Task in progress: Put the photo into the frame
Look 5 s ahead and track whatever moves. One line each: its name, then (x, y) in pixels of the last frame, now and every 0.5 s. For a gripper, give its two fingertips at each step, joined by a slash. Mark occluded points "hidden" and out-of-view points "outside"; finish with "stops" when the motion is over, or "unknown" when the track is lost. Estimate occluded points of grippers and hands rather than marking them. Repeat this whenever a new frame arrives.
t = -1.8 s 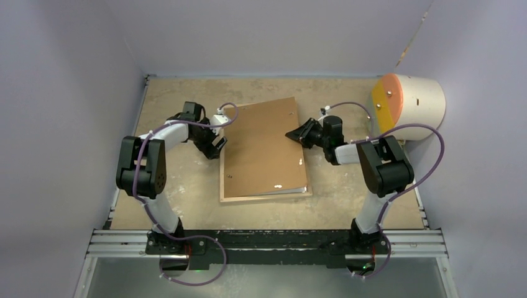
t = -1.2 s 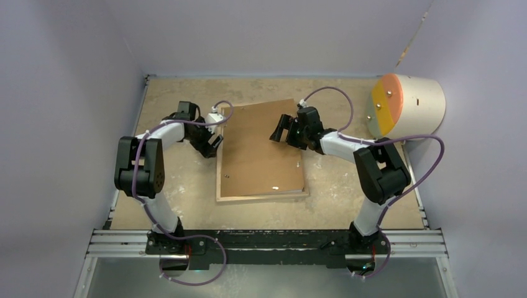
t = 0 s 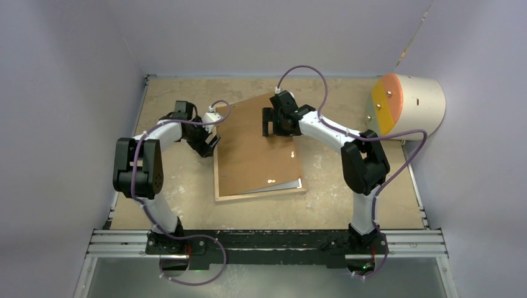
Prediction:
robot's left gripper: (201, 142)/(213, 154) (200, 142)/(212, 154) (200, 142)/(212, 155) (199, 142)/(211, 155) (202, 146)/(213, 157) (207, 154)/(215, 162) stops
robot's right gripper: (266, 134)/(288, 134) (265, 134)/(287, 133) (268, 138)/(289, 136) (271, 137)/(291, 138) (261, 132)/(279, 133) (232, 167)/(239, 166) (225, 171)/(232, 169) (220, 174)/(226, 173) (219, 176)/(224, 175) (217, 179)/(223, 178) (216, 180)/(221, 179)

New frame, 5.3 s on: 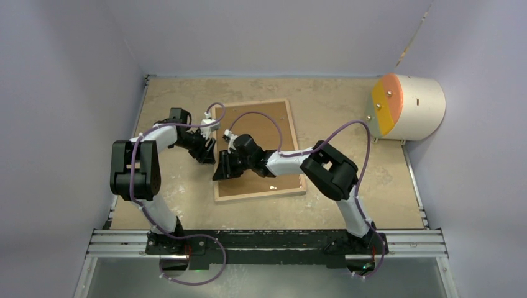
robot's left gripper: (209, 156)/(215, 162) (209, 155)/(215, 162) (209, 155)/(214, 162) (207, 157)/(212, 162) (207, 157)/(212, 162) (206, 157)/(212, 162) (204, 144)/(209, 146) (209, 145)/(214, 148) (211, 146)/(216, 149) (213, 147)/(218, 150) (204, 153)/(208, 159)
robot's right gripper: (214, 178)/(219, 177) (212, 175)/(218, 174) (217, 177)/(223, 176) (217, 179)/(223, 178) (216, 178)/(220, 177) (215, 176)/(220, 176) (223, 131)/(228, 132) (219, 129)/(224, 130) (215, 127)/(219, 129) (212, 127)/(216, 129) (250, 106)/(266, 113)

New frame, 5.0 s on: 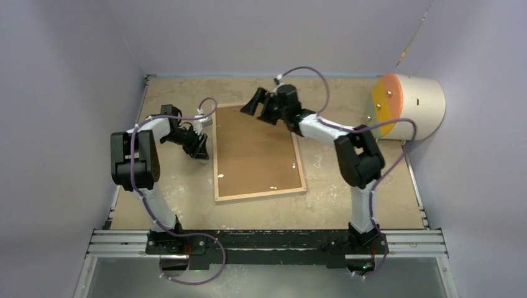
wooden picture frame: (256, 150) (259, 149) (255, 142) (256, 148) (256, 153) (259, 155) (261, 159) (263, 164) (265, 169) stops
brown backing board: (256, 150) (259, 149) (255, 142) (256, 148) (256, 153) (259, 155) (261, 159) (263, 164) (265, 169) stops
robot's left gripper: (204, 153)/(209, 158) (213, 157)/(216, 165) (221, 163)/(226, 177) (228, 171)/(227, 189) (177, 117)/(187, 127) (186, 132)/(196, 141) (190, 149)/(198, 161) (200, 168)/(205, 182) (203, 163)/(209, 173) (208, 168)/(210, 172) (208, 169)/(210, 172)
robot's right gripper: (243, 110)/(258, 117) (278, 116)/(295, 125) (255, 101)/(271, 105) (244, 109)/(262, 109) (272, 116)/(289, 122) (297, 160)/(315, 167) (298, 162)/(316, 168) (302, 152)/(322, 157) (289, 132)/(307, 138) (225, 171)/(234, 169) (214, 181)/(222, 180)

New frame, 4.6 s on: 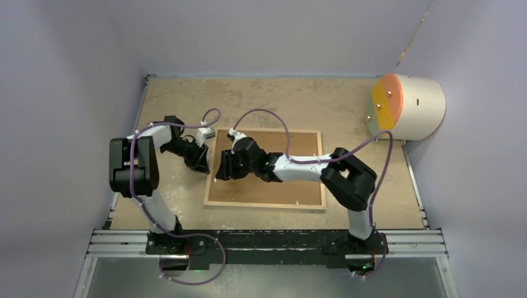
robot's right gripper: (217, 175)/(226, 174) (214, 181)/(221, 180) (211, 181)/(217, 180) (209, 180)/(214, 180) (208, 179)/(212, 179) (208, 181)/(213, 180) (211, 184)/(217, 183) (210, 179)/(214, 179) (209, 178)/(213, 178) (218, 173)/(223, 172) (216, 166)/(224, 166)

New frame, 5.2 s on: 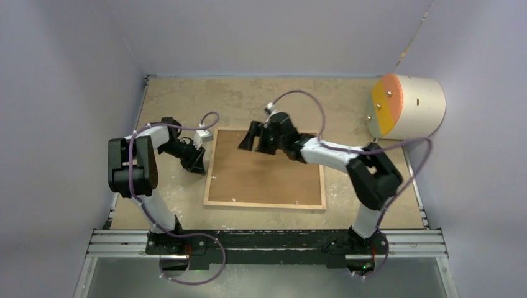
wooden picture frame: (265, 169) (265, 168) (263, 162) (256, 156) (256, 156) (256, 157) (259, 162) stops
brown backing board: (265, 169) (265, 168) (263, 162) (256, 156) (256, 156) (256, 157) (259, 162) stops
robot's left gripper: (204, 171)/(205, 173) (204, 177)/(205, 180) (209, 182)/(210, 185) (215, 193)/(215, 206) (188, 131)/(192, 139) (191, 139)/(194, 143) (202, 161)/(204, 166) (204, 167)/(206, 172) (210, 172)/(211, 174) stops
robot's right gripper: (239, 147)/(255, 149) (307, 146)/(325, 155) (298, 134)/(315, 142) (271, 107)/(290, 112) (295, 117)/(315, 124) (292, 161)/(310, 171) (287, 148)/(305, 158) (289, 131)/(307, 138) (227, 179)/(242, 177) (209, 187)/(223, 185) (209, 185)/(221, 182)

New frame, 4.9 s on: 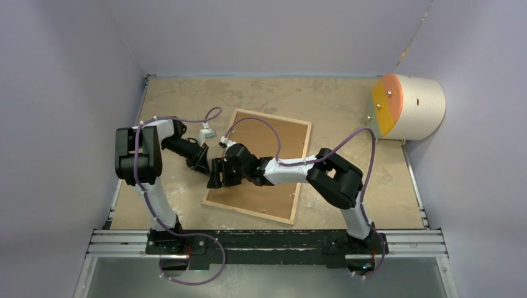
robot's right gripper: (209, 185)/(221, 183) (207, 182)/(220, 180) (209, 180)/(221, 178) (212, 181)/(224, 180) (207, 178)/(218, 176) (206, 178)/(216, 176) (208, 175)/(218, 174) (209, 175)/(218, 174) (207, 179)/(216, 178) (219, 163)/(231, 164) (287, 137)/(306, 145)

